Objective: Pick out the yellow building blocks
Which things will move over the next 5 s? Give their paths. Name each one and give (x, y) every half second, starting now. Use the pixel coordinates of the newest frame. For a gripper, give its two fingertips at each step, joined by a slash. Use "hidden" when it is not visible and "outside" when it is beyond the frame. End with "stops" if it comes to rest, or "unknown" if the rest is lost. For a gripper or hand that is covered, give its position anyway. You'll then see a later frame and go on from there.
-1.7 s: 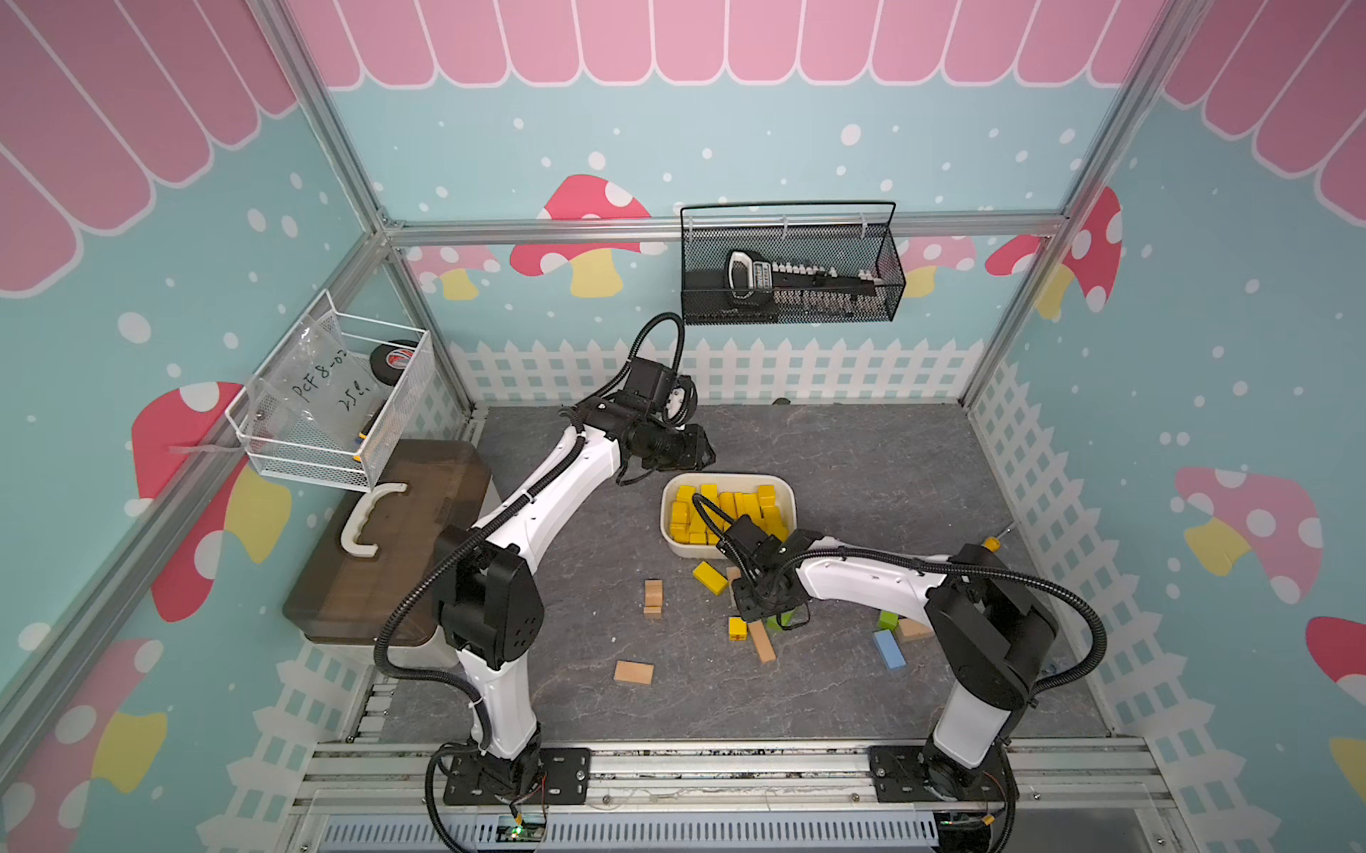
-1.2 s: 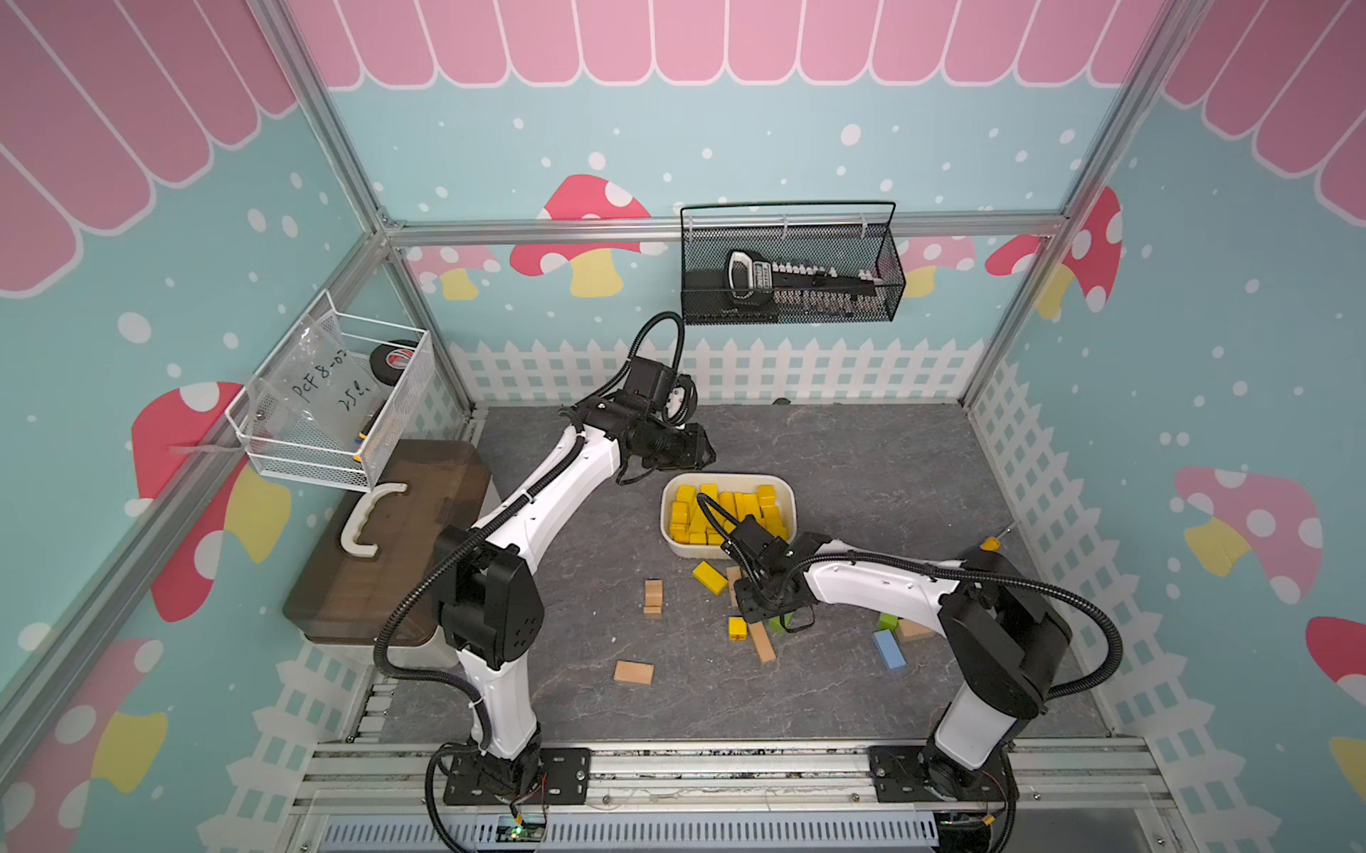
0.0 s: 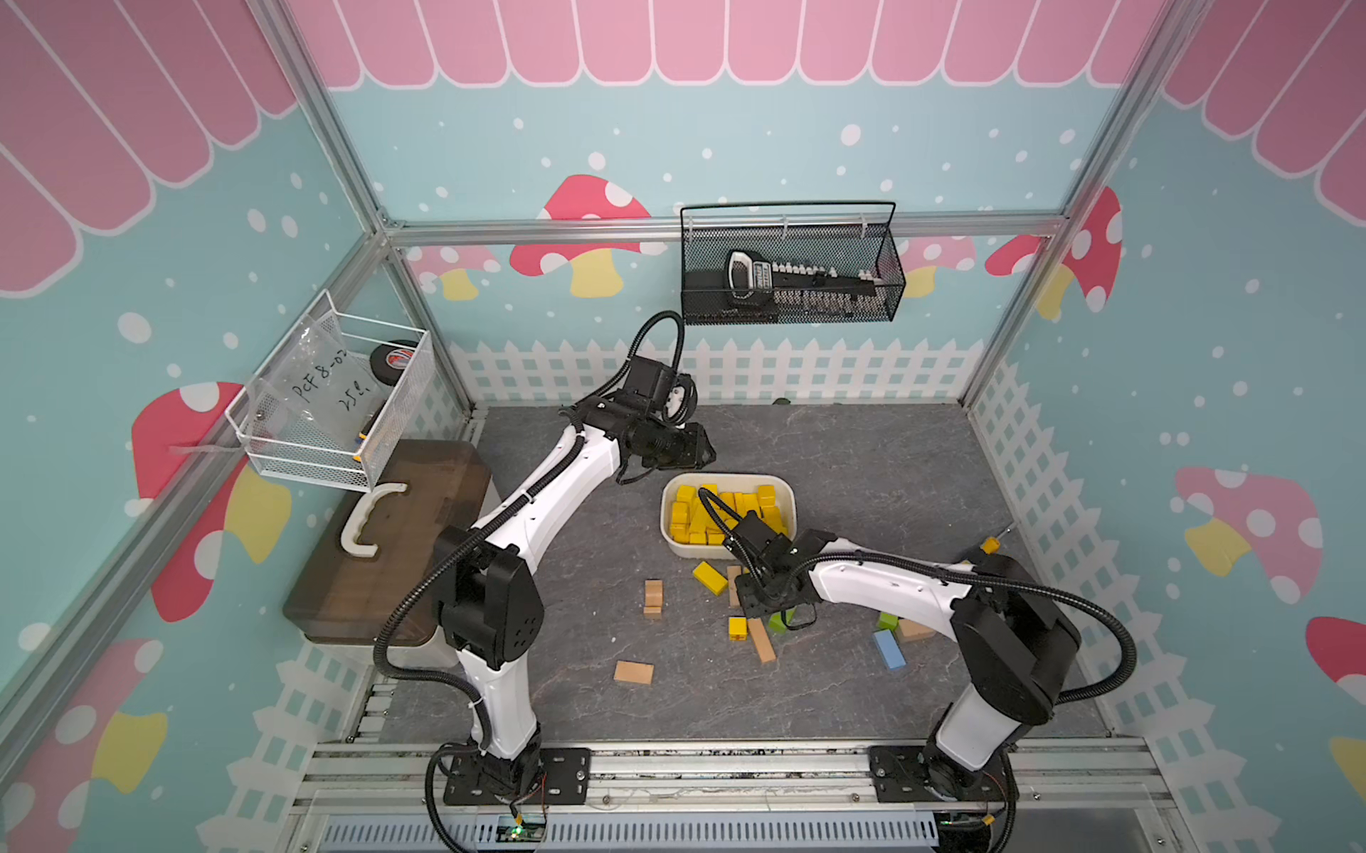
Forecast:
yellow cube: hidden hidden hidden (751, 572) (751, 572) hidden hidden hidden hidden (765, 572) (767, 540)
robot's right gripper: (751, 600)/(764, 597) (766, 516)/(780, 515) (742, 514)/(754, 512) (741, 512)/(759, 511) (757, 531)/(776, 530) (745, 575)/(764, 573) (741, 578)/(759, 582) (747, 570)/(765, 577) (746, 564)/(764, 570) (765, 571)/(776, 575) (763, 497)/(773, 500)

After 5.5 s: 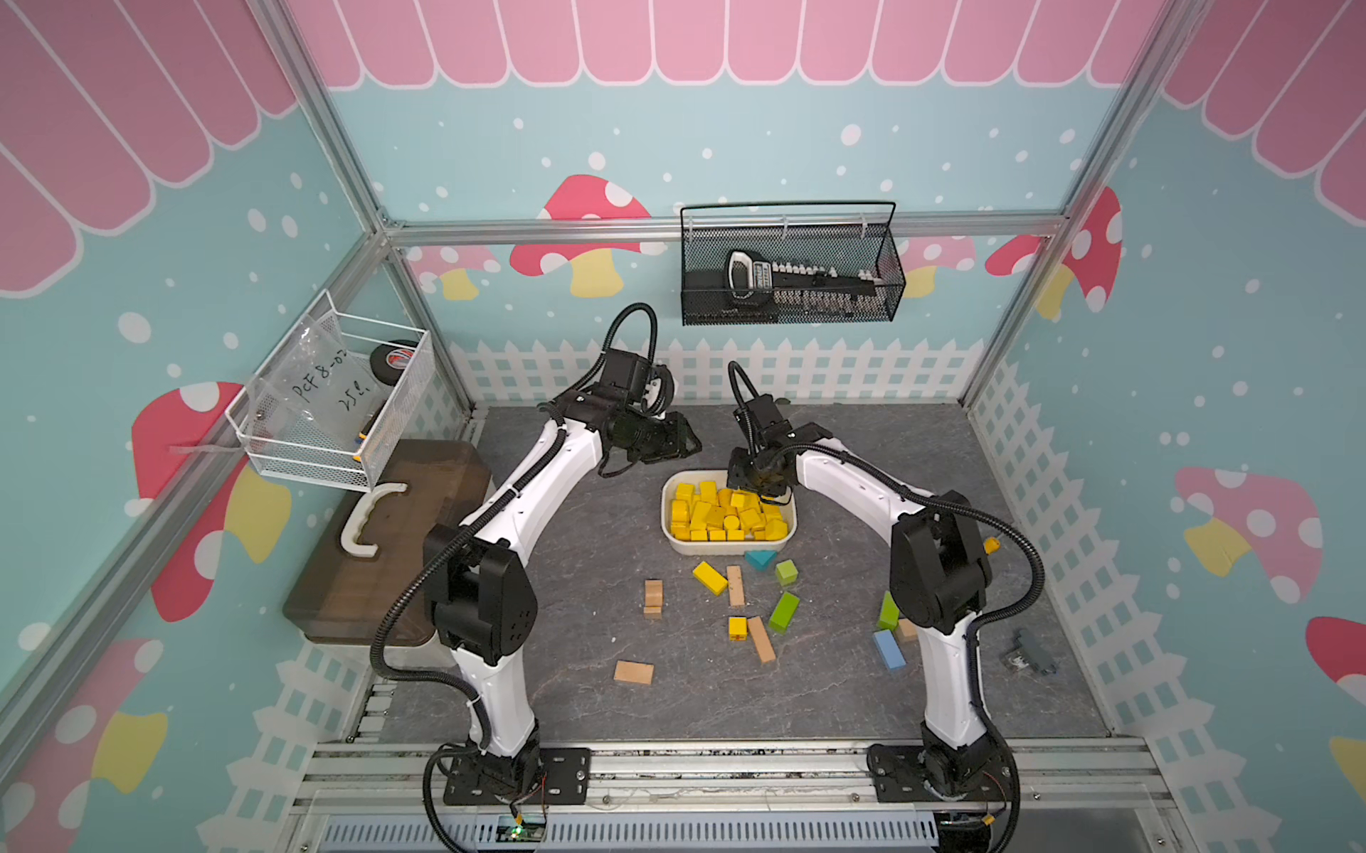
long yellow block: (709, 576) (709, 576) (709, 576) (709, 576) (710, 581) (704, 589) hidden hidden hidden hidden (715, 518)
robot's left gripper: (684, 450)/(700, 447) (695, 455)/(712, 453) (715, 546)/(737, 548) (698, 573)/(728, 571) (696, 585)/(724, 576) (695, 591)/(709, 586) (709, 553)/(726, 548) (722, 519)/(743, 517) (710, 530)/(736, 528) (721, 610)/(752, 616) (718, 626)/(751, 634)
robot's right gripper: (730, 477)/(755, 483) (807, 517)/(844, 521) (839, 584)/(875, 591) stops

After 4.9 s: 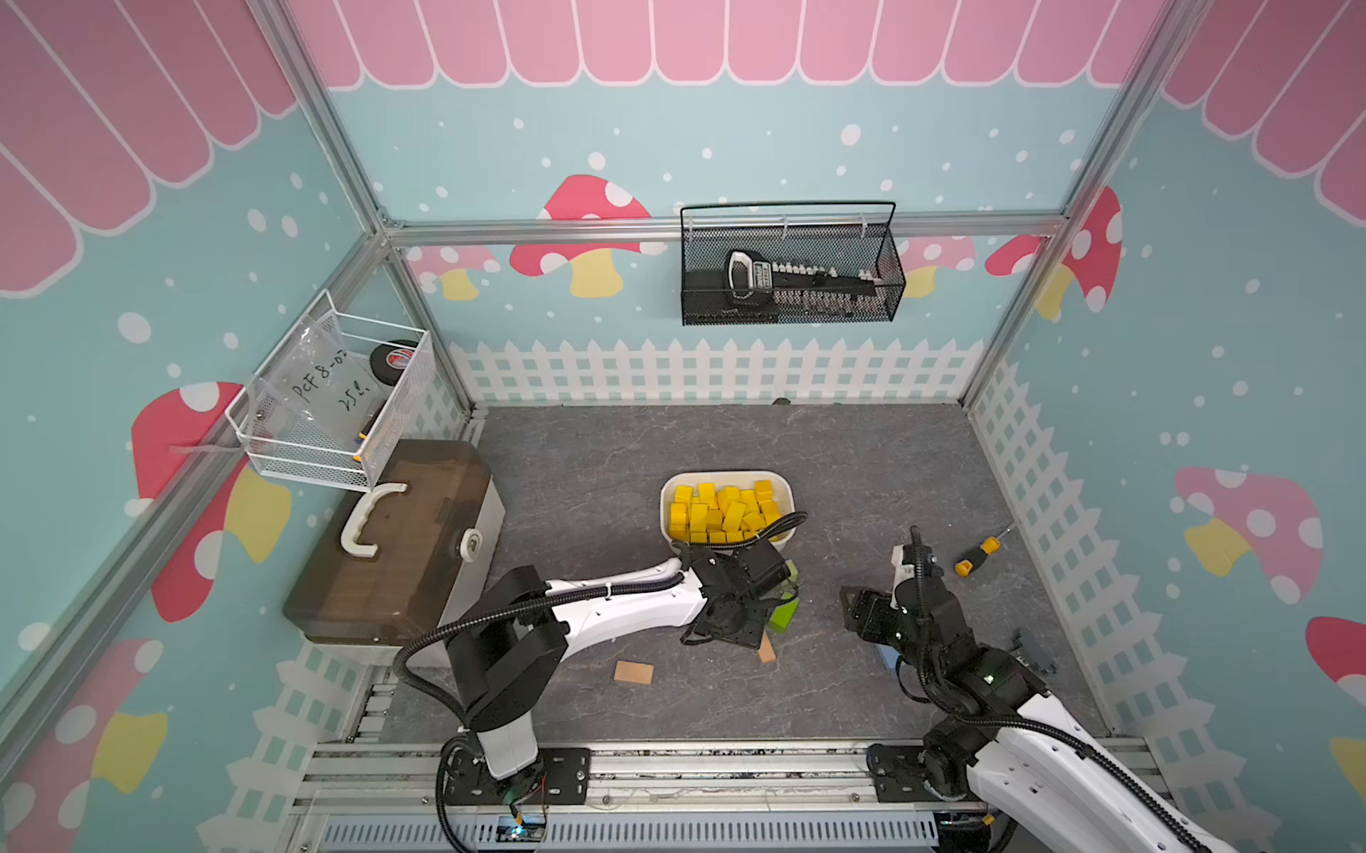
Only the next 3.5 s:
robot's left gripper: (722, 626)/(754, 634) (721, 631)/(743, 637) (720, 596)/(735, 599) (703, 491)/(721, 491) (680, 492)/(716, 490) (623, 468)/(674, 460) (551, 504)/(610, 504) (519, 528)/(573, 522)
robot's right gripper: (843, 590)/(881, 599) (843, 590)/(881, 599) (844, 590)/(881, 598) (837, 564)/(888, 572) (881, 532)/(944, 533) (892, 522)/(951, 526) stops

